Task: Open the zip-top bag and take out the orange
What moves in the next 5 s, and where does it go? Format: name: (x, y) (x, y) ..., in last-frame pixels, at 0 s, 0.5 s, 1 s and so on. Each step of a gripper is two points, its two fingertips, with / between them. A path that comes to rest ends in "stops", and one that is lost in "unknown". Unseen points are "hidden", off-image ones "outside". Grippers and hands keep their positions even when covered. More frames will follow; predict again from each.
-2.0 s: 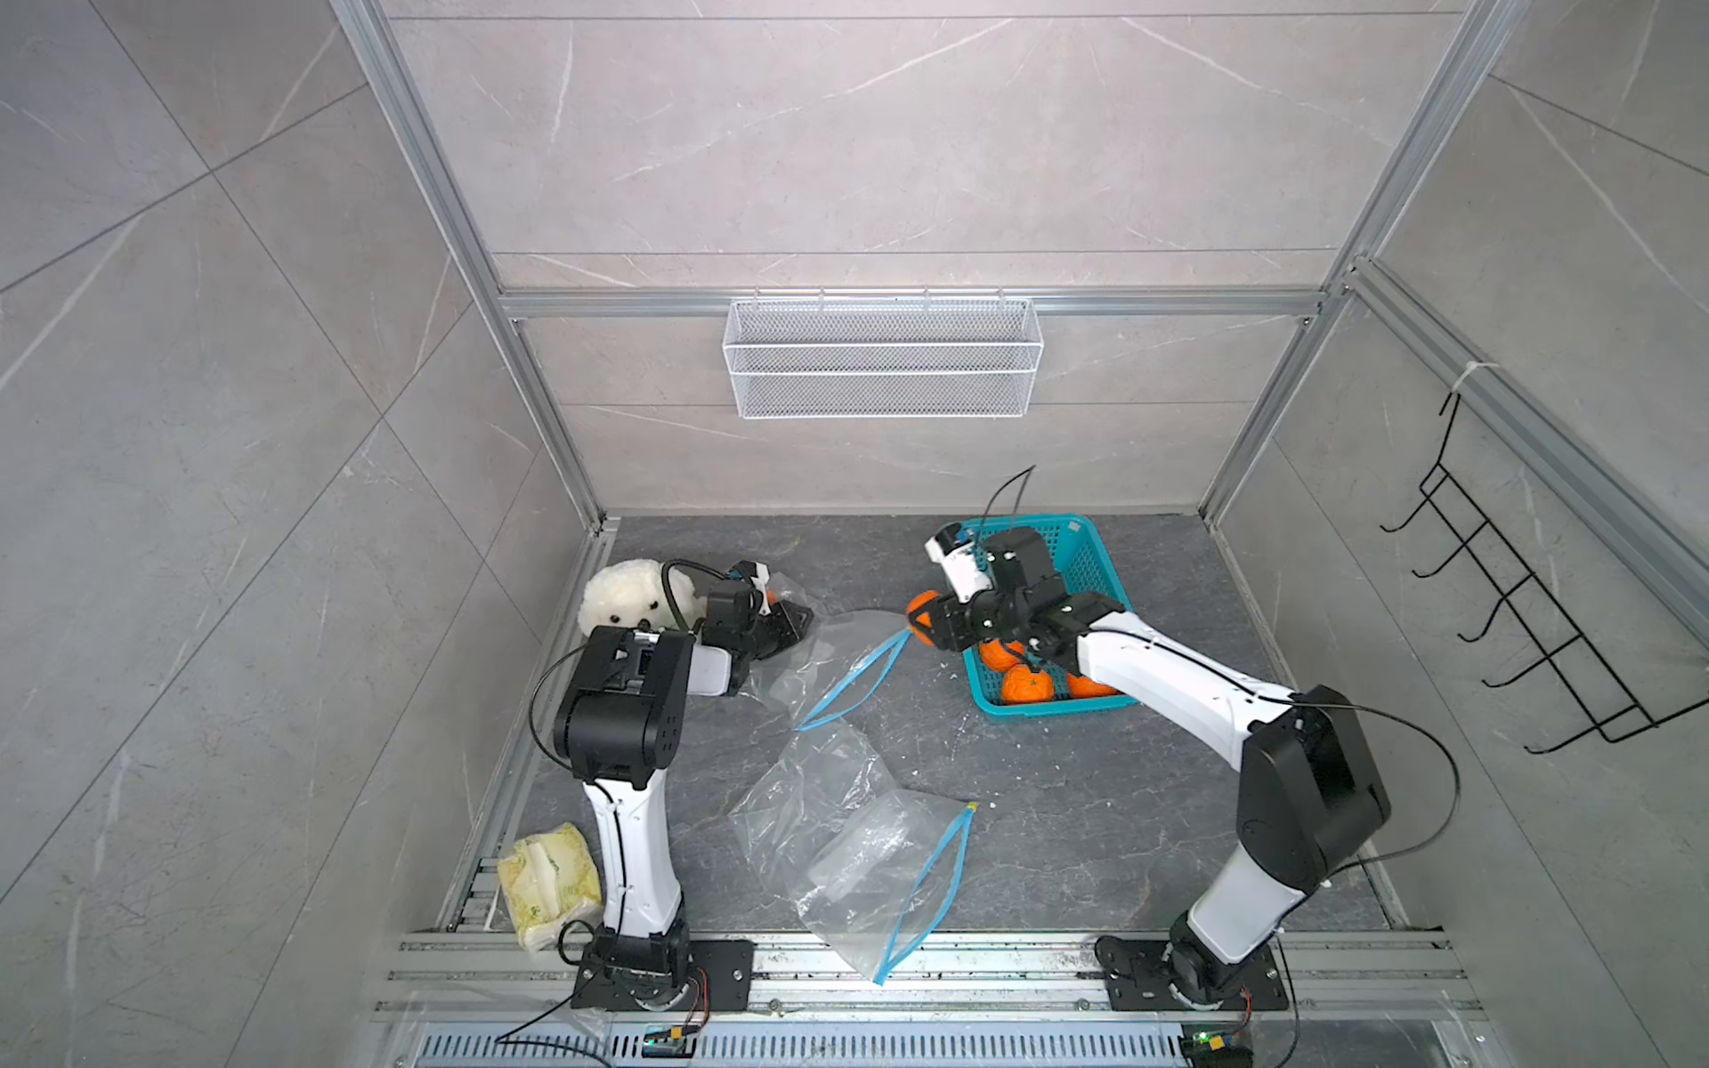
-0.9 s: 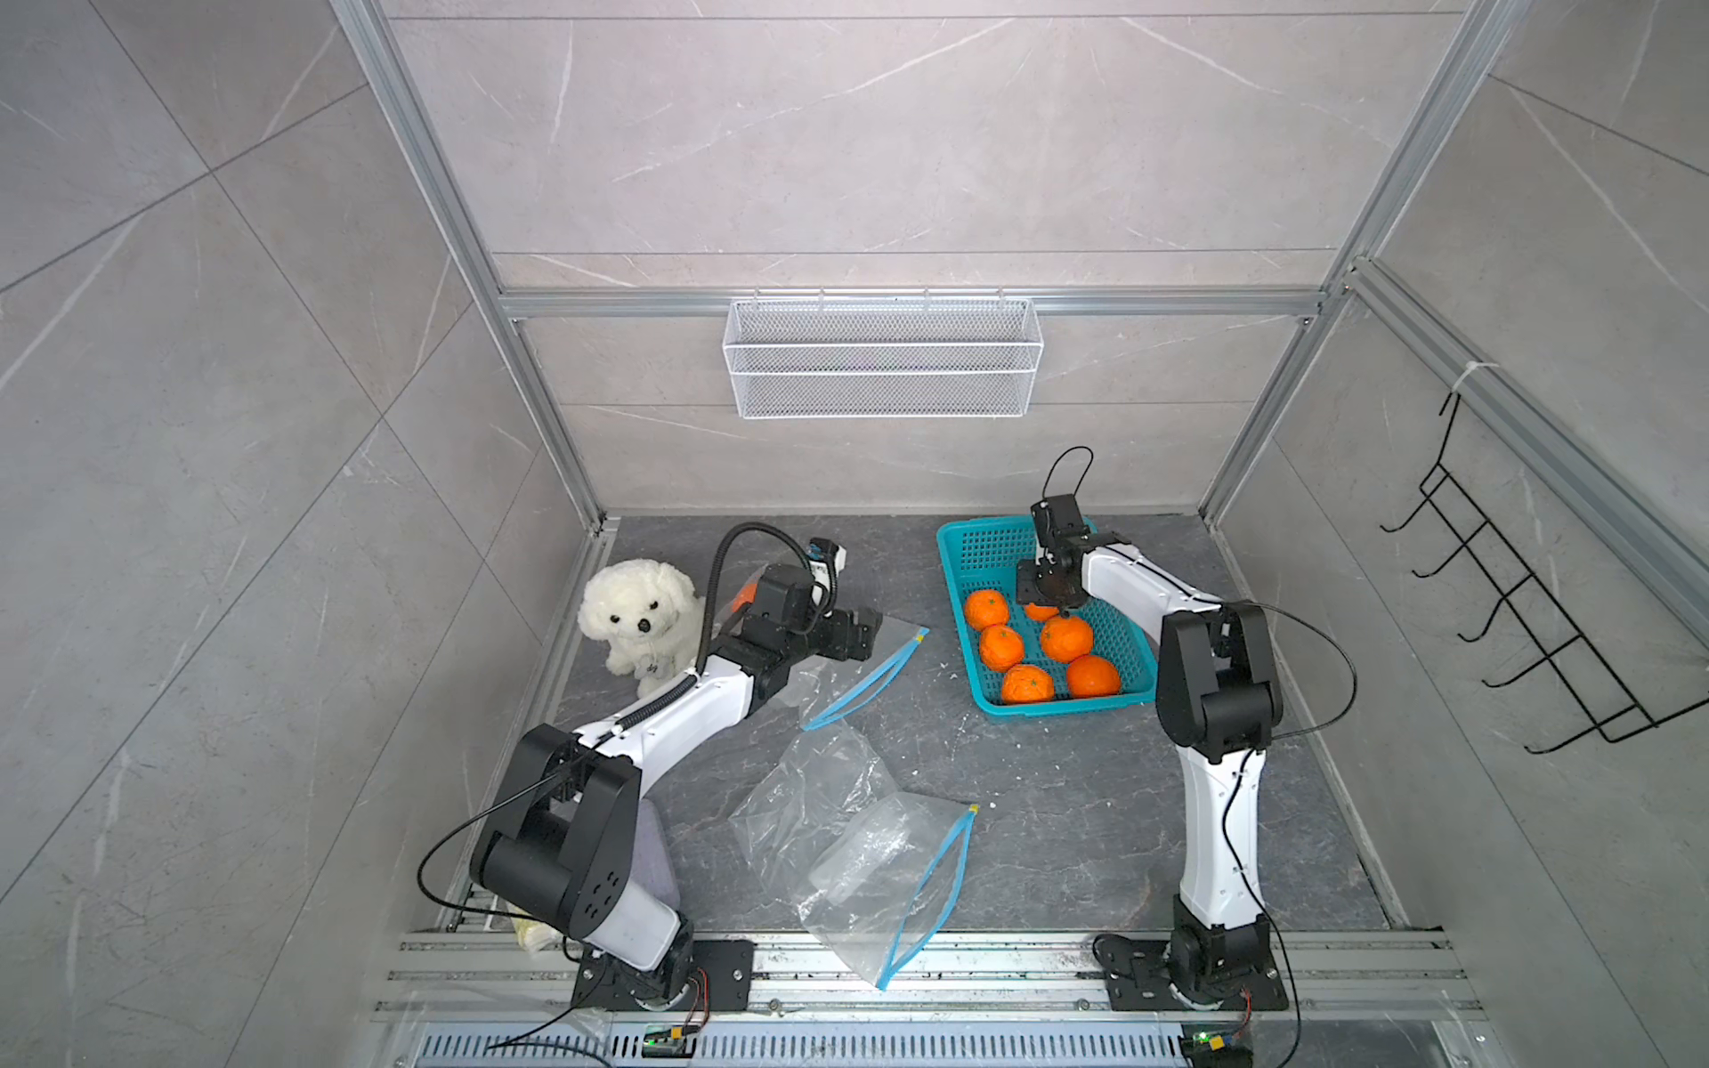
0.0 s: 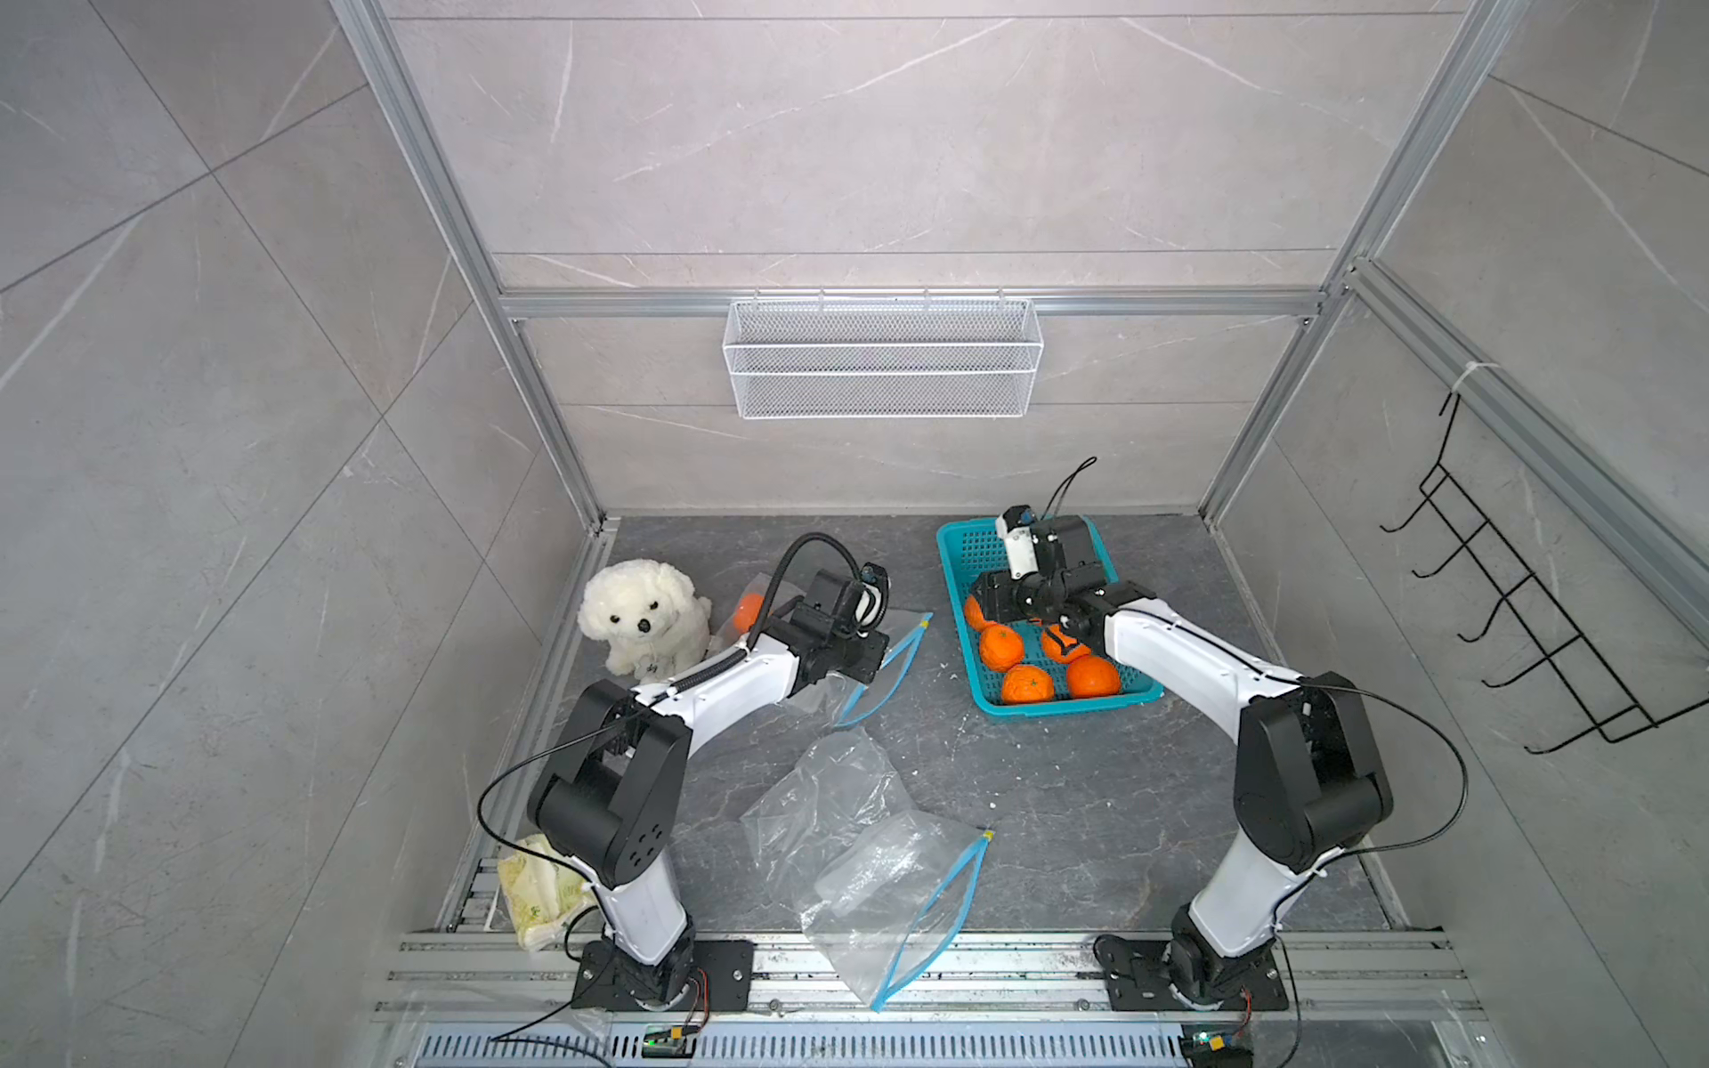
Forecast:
orange: (750, 611) hidden hidden hidden (743, 600) (749, 583) (757, 586) (774, 600) (792, 624) (786, 626) (778, 619)
clear zip-top bag with blue seal: (828, 643) (815, 617) (808, 612) (801, 607) (793, 603) (787, 604) (791, 605) (803, 618) (819, 637) stops
robot's left gripper: (869, 645)/(870, 646) (866, 585)/(868, 585) (841, 560)/(842, 559) (845, 555)/(854, 551) (768, 556)/(812, 538) (738, 557)/(772, 543) (746, 558)/(765, 550) (781, 566)/(782, 565) (819, 589)/(820, 589) (798, 581)/(798, 581) (769, 584)/(774, 581)
robot's right gripper: (974, 589)/(1009, 583) (870, 629)/(882, 620) (837, 626)/(849, 618) (825, 623)/(844, 614) (830, 630)/(850, 621) (834, 638)/(853, 629) (837, 648)/(856, 638) stops

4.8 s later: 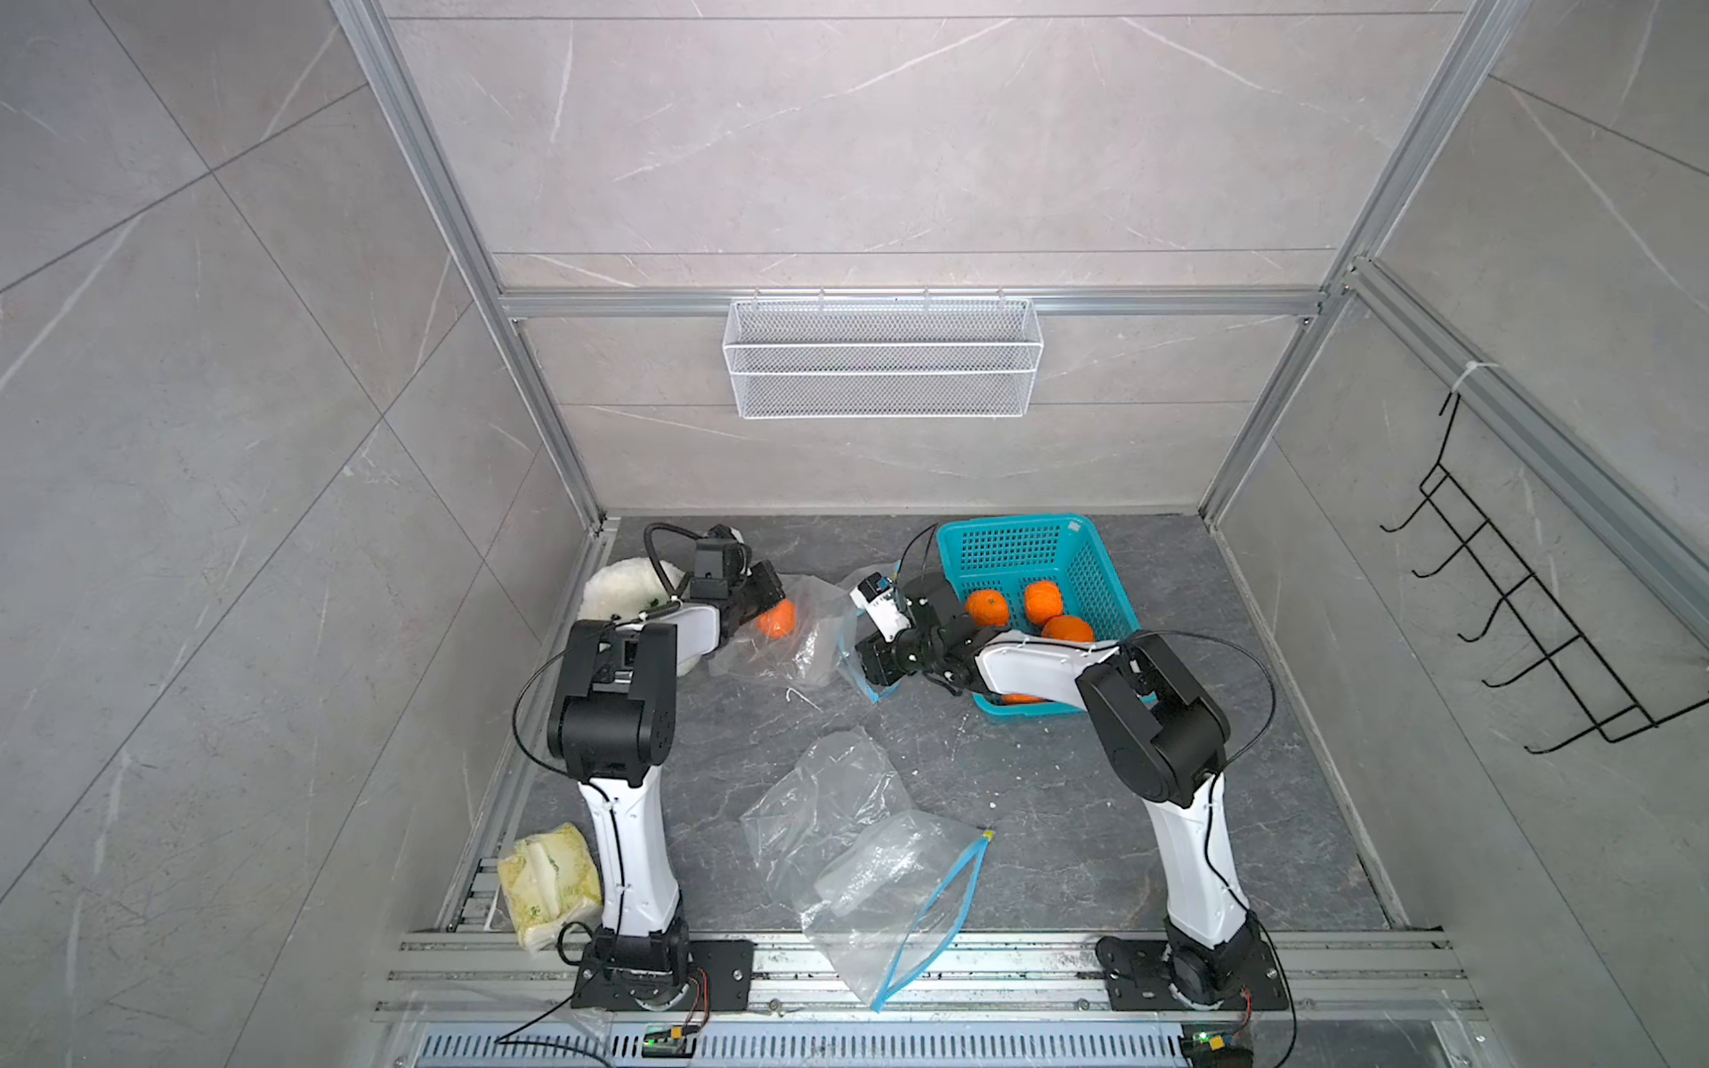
orange: (774, 619) (784, 619) (804, 624) (811, 626) (819, 639) (832, 640) (855, 634) (914, 603) (975, 564) (982, 570) hidden
robot's left gripper: (776, 584)/(777, 584) (765, 596)/(778, 587) (826, 605)/(826, 604) (828, 599)/(829, 598) (828, 598)/(829, 597) (804, 604)/(805, 604) (777, 565)/(777, 564) (768, 568)/(769, 568) (752, 558)/(789, 528) (802, 599)/(856, 591) (823, 716)/(879, 717)
robot's right gripper: (843, 659)/(861, 647) (837, 652)/(856, 639) (833, 649)/(849, 637) (821, 634)/(851, 618) (825, 637)/(848, 625) (842, 648)/(866, 633) (844, 648)/(868, 633) (923, 612)/(948, 600) (972, 561)/(1002, 558) (975, 567)/(1003, 566) (969, 578)/(1007, 579)

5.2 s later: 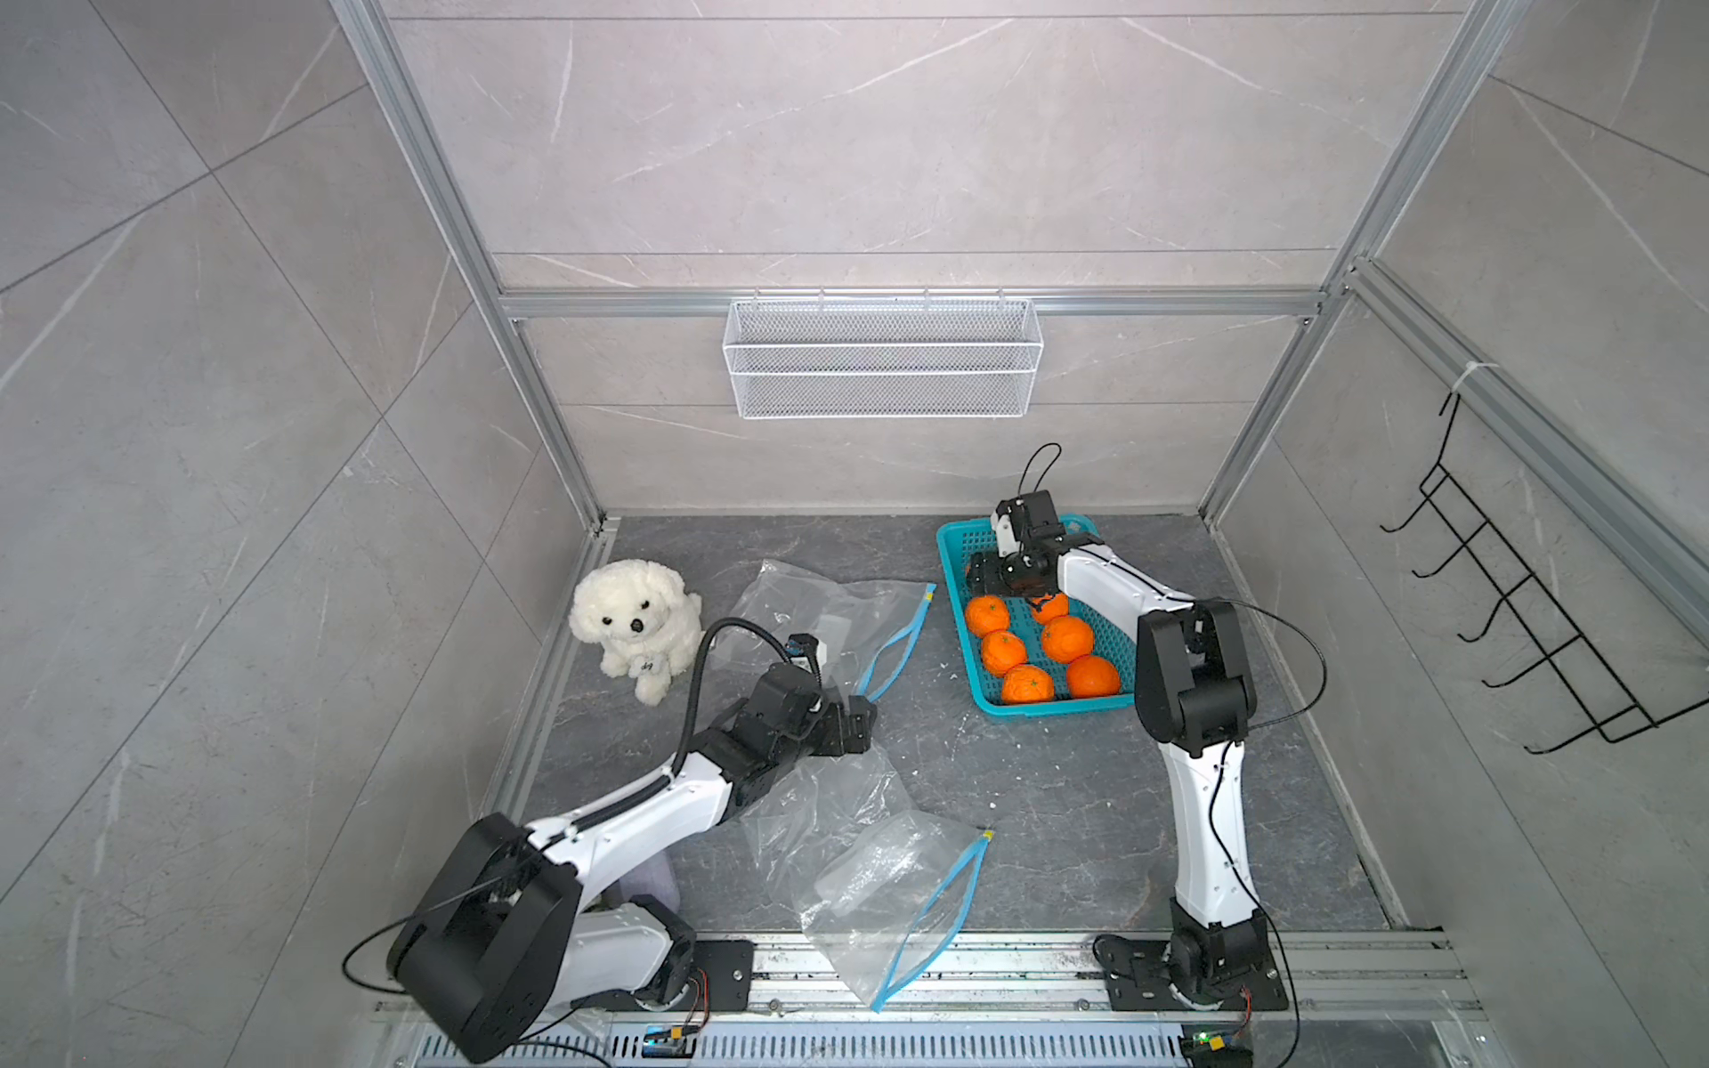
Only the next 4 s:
orange: (985, 617) (985, 617) (982, 615) (974, 611) (964, 606) (951, 595) stops
orange: (1001, 651) (1001, 651) (995, 650) (983, 646) (966, 640) (943, 627) stops
orange: (1025, 686) (1025, 686) (1015, 685) (996, 682) (971, 677) (932, 662) stops
orange: (1092, 678) (1092, 678) (1083, 680) (1064, 684) (1039, 686) (994, 684) stops
orange: (1065, 638) (1065, 638) (1060, 639) (1049, 642) (1035, 644) (1007, 646) stops
teal plastic basket: (1047, 617) (1047, 617) (1040, 617) (1026, 617) (1009, 616) (985, 611) stops
robot's left gripper: (815, 712)/(874, 711) (836, 672)/(895, 671) (760, 657)/(816, 645) (657, 687)/(719, 663) (615, 713)/(681, 689) (638, 672)/(702, 660) stops
robot's right gripper: (969, 581)/(1007, 582) (1001, 570)/(1049, 573) (1146, 619)/(1199, 643) (1123, 656)/(1173, 676) (1098, 659)/(1148, 666) (1072, 660)/(1132, 657) stops

